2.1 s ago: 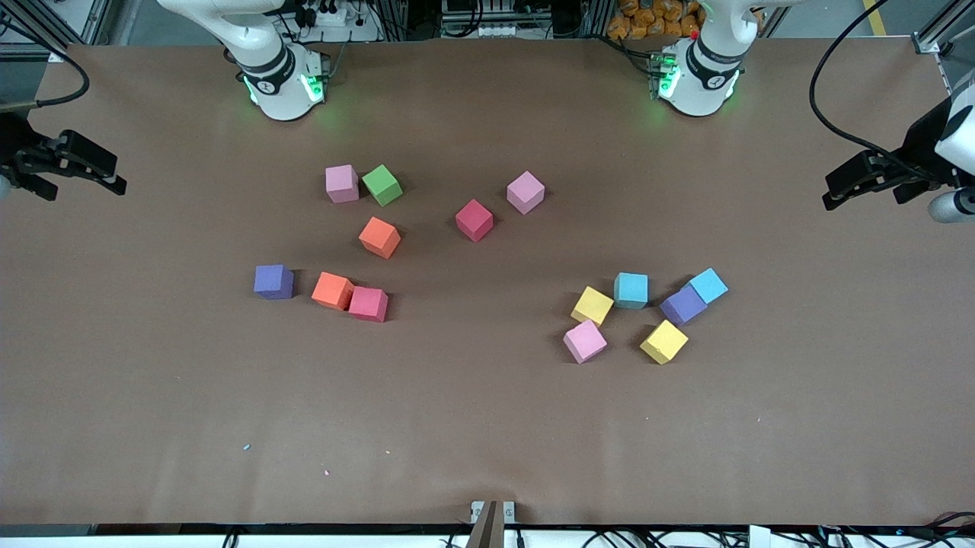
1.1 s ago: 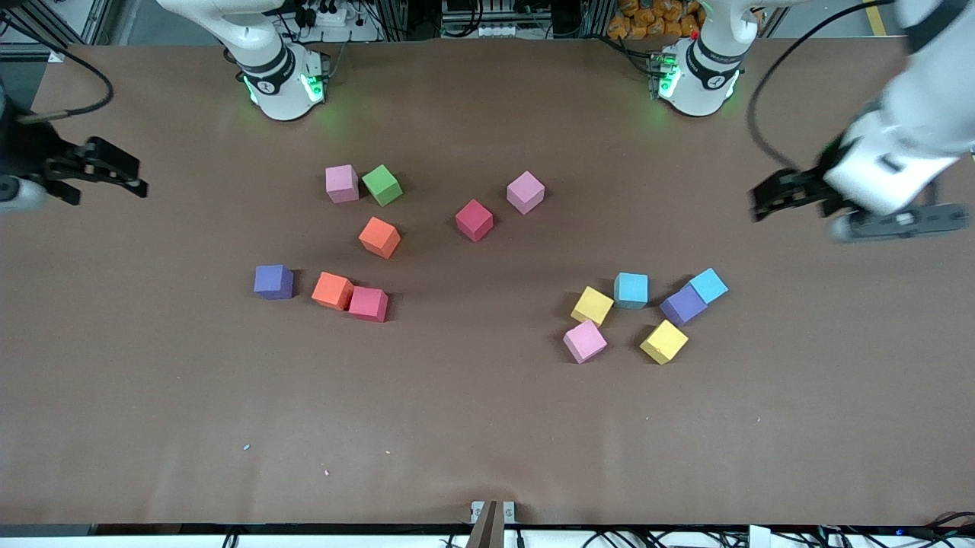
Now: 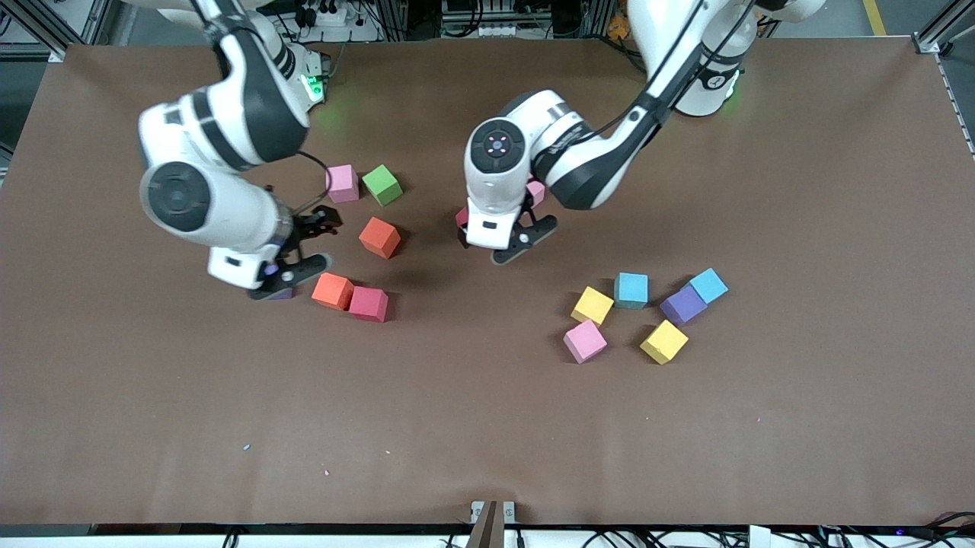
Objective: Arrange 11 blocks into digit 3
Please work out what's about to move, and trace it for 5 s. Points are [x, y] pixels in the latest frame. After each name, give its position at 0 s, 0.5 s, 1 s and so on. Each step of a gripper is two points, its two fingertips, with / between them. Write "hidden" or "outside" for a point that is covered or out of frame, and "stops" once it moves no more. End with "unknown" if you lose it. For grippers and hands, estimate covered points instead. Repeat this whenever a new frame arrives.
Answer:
crimson cube: [474, 219] [474, 219] [474, 219] hidden hidden hidden hidden [474, 192] stops
robot's left gripper: [477, 242]/[512, 218] [464, 234]/[495, 209] [463, 234]/[492, 210] [460, 232]/[488, 209] [466, 228]/[486, 217] [460, 195]/[481, 191] [463, 186]/[484, 186] [460, 191]/[481, 192] [462, 196]/[483, 197] [450, 197]/[487, 199] [453, 190]/[493, 189]
robot's right gripper: [289, 251]/[334, 230] [333, 241]/[371, 219] [332, 231]/[369, 210] [334, 229]/[374, 217] [350, 224]/[388, 232] [351, 230]/[385, 244] [358, 231]/[391, 246] [368, 235]/[388, 244] [372, 232]/[393, 239] [371, 232]/[392, 240] [370, 224]/[389, 236]

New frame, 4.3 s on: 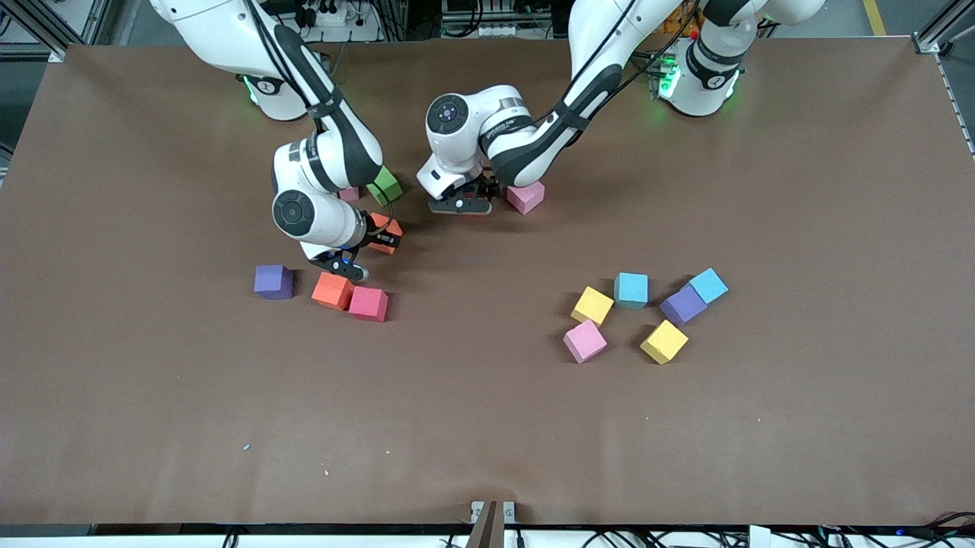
orange cube: [382, 233] [384, 229] [385, 226] [387, 222] [415, 210] [426, 207] [435, 201] [439, 198] stops
pink cube: [526, 192] hidden hidden hidden hidden hidden [526, 192] [526, 193] [524, 197] [519, 201] [512, 206]
robot's left gripper: [455, 199]/[487, 200] [448, 191]/[487, 192] [480, 202]/[522, 194] [502, 215]/[538, 195] [502, 213]/[533, 191] [510, 212]/[538, 185] [515, 210]/[542, 184] [516, 207]/[542, 182] [519, 206]/[535, 188] [519, 211]/[530, 191] [516, 214]/[522, 193]
robot's right gripper: [371, 232]/[392, 240] [371, 227]/[391, 238] [367, 222]/[383, 239] [379, 215]/[389, 235] [412, 202]/[414, 224] [424, 198]/[423, 220] [435, 191]/[434, 213] [438, 189]/[438, 211] stops

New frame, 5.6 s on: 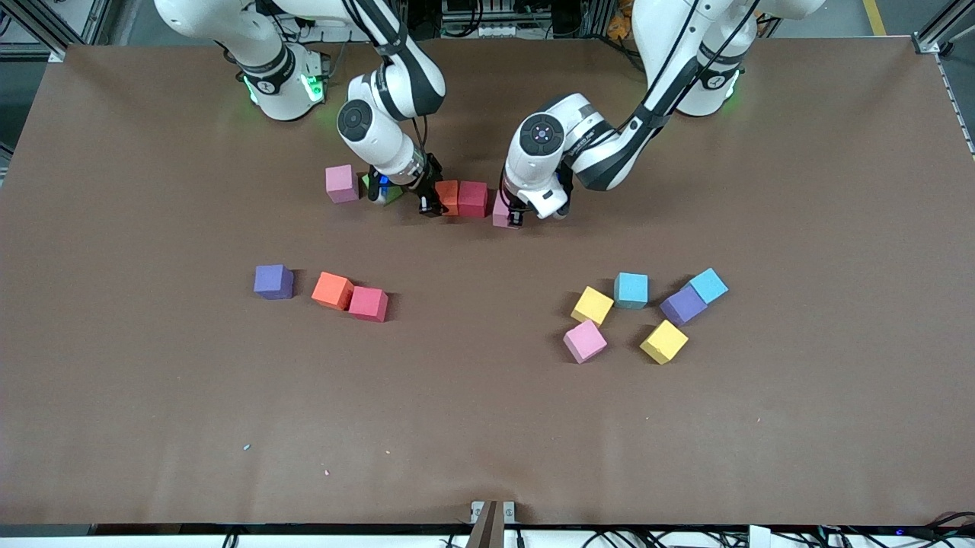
robot's left gripper: [512, 221]/[514, 199] [511, 219]/[511, 197] [506, 212]/[505, 190] [508, 211]/[507, 189] [507, 207]/[506, 185] [507, 206]/[506, 184] [505, 208]/[503, 186] [504, 209]/[503, 183] [504, 210]/[503, 174] [509, 224]/[509, 185] [567, 301]/[571, 257]
robot's right gripper: [444, 190]/[444, 211] [448, 189]/[447, 210] [449, 180]/[448, 212] [450, 179]/[448, 212] [453, 177]/[452, 211] [456, 174]/[455, 208] [456, 171]/[455, 206] [441, 177]/[441, 214] [401, 194]/[406, 232] [375, 196]/[393, 230] [364, 172]/[391, 200]

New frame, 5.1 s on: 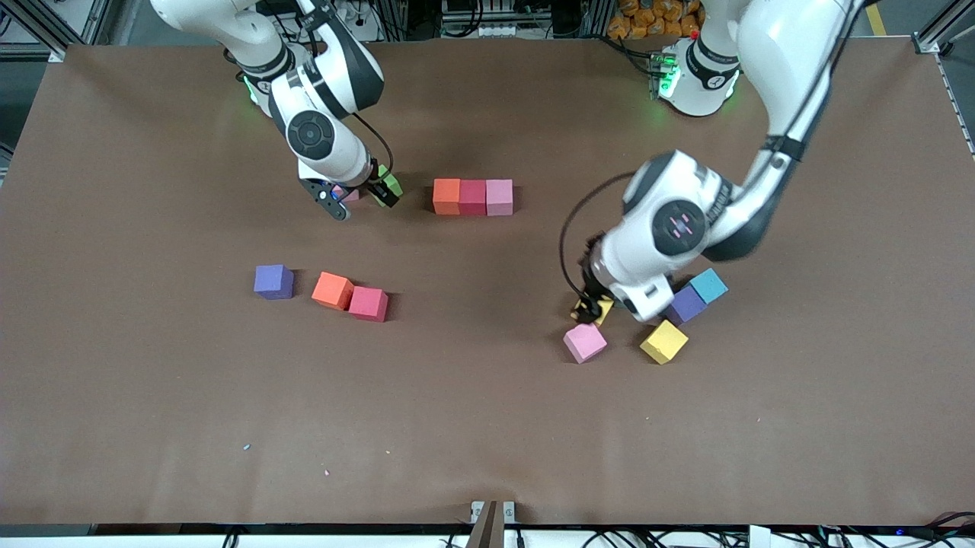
crimson cube: [369, 304] [369, 304] [369, 304] [369, 304] [369, 304] [369, 304] [369, 304] [374, 304] [390, 293] [415, 264] [440, 234]
pink cube: [585, 341] [585, 341] [585, 341] [585, 341] [585, 341] [585, 341] [585, 341] [586, 342] [594, 345] [612, 345] [630, 344]
robot's left gripper: [575, 310]/[581, 266] [599, 349]/[621, 311] [597, 367]/[627, 337] [574, 374]/[606, 347] [572, 370]/[606, 348] [570, 353]/[607, 335] [572, 348]/[609, 330] [577, 345]/[600, 334] [591, 359]/[613, 347] [606, 356]/[629, 342] [624, 348]/[644, 329]
robot's right gripper: [363, 170]/[390, 198] [363, 167]/[395, 187] [363, 220]/[402, 229] [363, 279]/[404, 279] [341, 304]/[382, 301] [342, 305]/[383, 301] [345, 307]/[385, 305] [351, 306]/[383, 305] [381, 295]/[406, 295] [412, 262]/[436, 261] [434, 233]/[457, 230]

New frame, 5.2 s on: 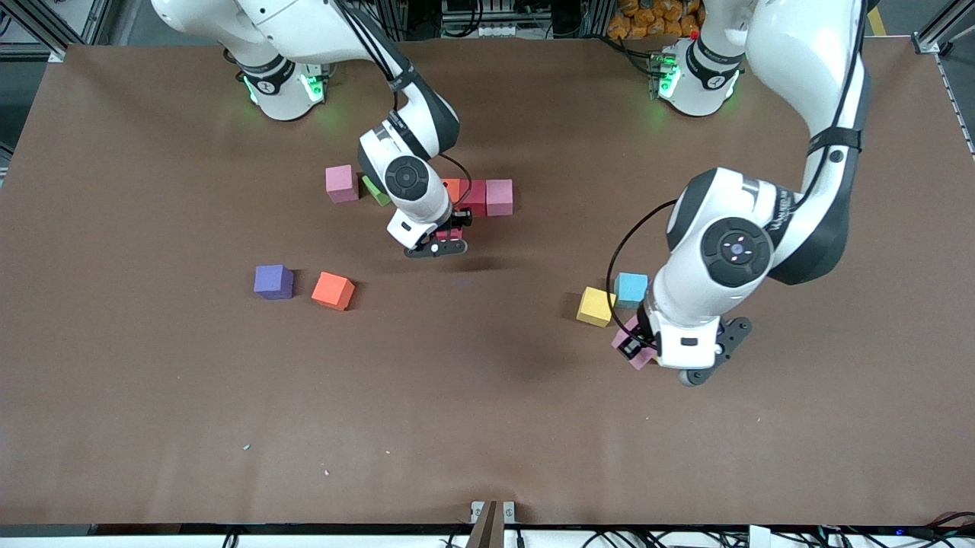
pink cube: [635, 344] [650, 344] stops
robot's left gripper: [629, 349]/[648, 329] [644, 351]/[662, 330] [642, 351]/[660, 329] [644, 351]/[661, 329] [654, 353]/[669, 331] [645, 351]/[660, 327] stops
robot's right gripper: [434, 230]/[458, 228] [432, 228]/[455, 225] [432, 226]/[455, 224] [432, 226]/[455, 225] [434, 224]/[457, 222] [430, 223]/[462, 220] [419, 223]/[458, 221] [347, 263]/[387, 269] [315, 274]/[354, 283] [313, 286]/[351, 293] [315, 292]/[347, 298]

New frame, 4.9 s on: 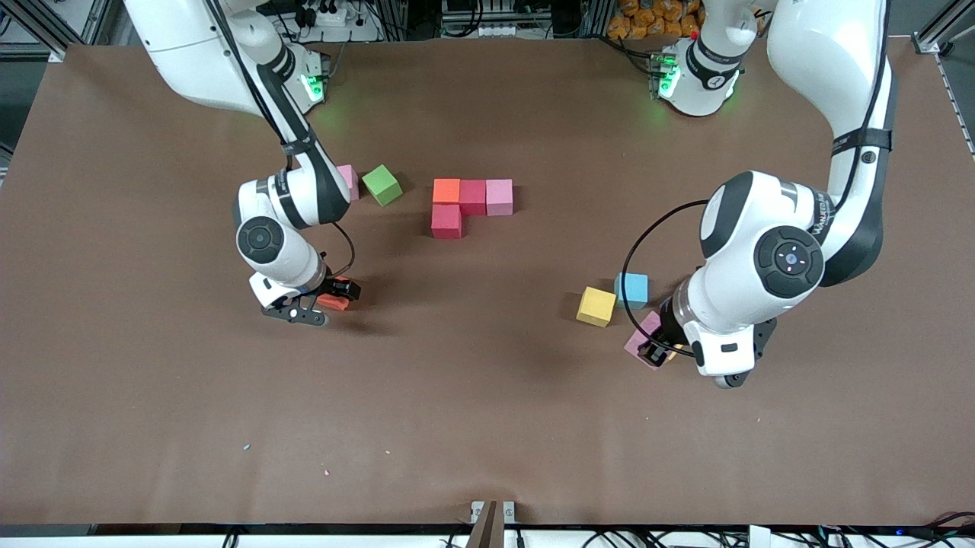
pink cube: [651, 341] [650, 341] [648, 340] [646, 339] [646, 339] [646, 339] [646, 339] [647, 340] [649, 341] [634, 335] [612, 326]
orange cube: [332, 292] [343, 293] [394, 277] [429, 257] [436, 253] [443, 249] stops
robot's left gripper: [645, 352]/[660, 329] [644, 352]/[659, 329] [641, 351]/[656, 328] [640, 350]/[655, 327] [641, 350]/[656, 327] [641, 350]/[655, 326] [641, 350]/[656, 326] [642, 350]/[656, 326] [644, 351]/[659, 327] [636, 348]/[651, 324] [574, 321]/[584, 296]
robot's right gripper: [311, 290]/[349, 298] [327, 295]/[350, 299] [389, 276]/[413, 279] [423, 257]/[446, 257] [434, 258]/[457, 256] [439, 255]/[461, 253] [437, 255]/[460, 252] [436, 254]/[458, 251] [436, 254]/[458, 251] [429, 254]/[466, 249] [394, 258]/[435, 257]

